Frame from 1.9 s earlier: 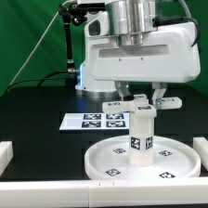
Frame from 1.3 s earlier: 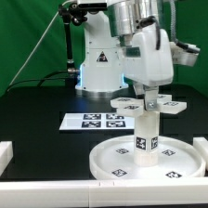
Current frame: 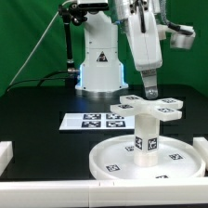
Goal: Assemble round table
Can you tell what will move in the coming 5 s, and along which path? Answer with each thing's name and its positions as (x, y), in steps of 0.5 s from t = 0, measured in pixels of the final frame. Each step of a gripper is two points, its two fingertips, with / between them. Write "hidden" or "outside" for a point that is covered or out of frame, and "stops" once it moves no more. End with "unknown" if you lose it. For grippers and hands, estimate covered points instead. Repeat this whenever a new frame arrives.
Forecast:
gripper: (150, 92)/(153, 97) (146, 93)/(171, 95) (140, 95)/(175, 94) (136, 100)/(174, 94) (134, 102)/(164, 94) (142, 106)/(156, 97) (142, 110)/(150, 100) (145, 113)/(153, 102) (144, 113)/(151, 104) (142, 112)/(153, 105) (136, 111)/(158, 107)

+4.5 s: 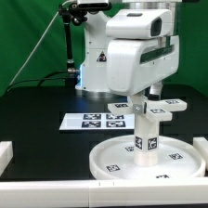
gripper: (142, 112)/(153, 105) (136, 111)/(158, 107) (135, 110)/(162, 109) (136, 109)/(161, 111) (139, 108)/(158, 112) (142, 108)/(154, 113) (149, 107)/(146, 113) (153, 106)/(142, 114) (157, 97)/(153, 104) (151, 94)/(171, 96) (143, 94)/(176, 93)

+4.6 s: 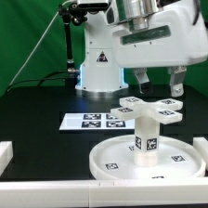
white cross-shaped table base: (147, 110) (147, 110) (147, 110) (147, 110) (147, 110) (147, 110) (147, 110) (147, 110) (146, 109) (142, 109) (139, 109)
white cylindrical table leg: (147, 139) (147, 139) (147, 139) (147, 139) (147, 139) (147, 139) (147, 139) (147, 139) (146, 139) (142, 139) (137, 139)
white round tabletop: (147, 161) (147, 161) (147, 161) (147, 161) (147, 161) (147, 161) (147, 161) (147, 161) (147, 161) (143, 161) (138, 160)
gripper: (149, 93)/(174, 94) (137, 95)/(173, 92) (135, 98)/(175, 92) (133, 101)/(167, 91) (139, 103)/(161, 90) (144, 104)/(152, 92) (149, 111)/(153, 98) (146, 118)/(151, 103) (145, 117)/(148, 106) (137, 117)/(147, 107) (129, 115)/(149, 108)

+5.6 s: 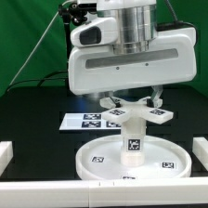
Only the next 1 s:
white cross-shaped table base: (135, 110) (138, 109) (141, 110)
white cylindrical table leg: (133, 140) (137, 139) (140, 140)
white round tabletop: (134, 161) (137, 160) (141, 161)
gripper: (122, 114)/(149, 111) (126, 112)/(152, 112) (131, 111)/(151, 114)

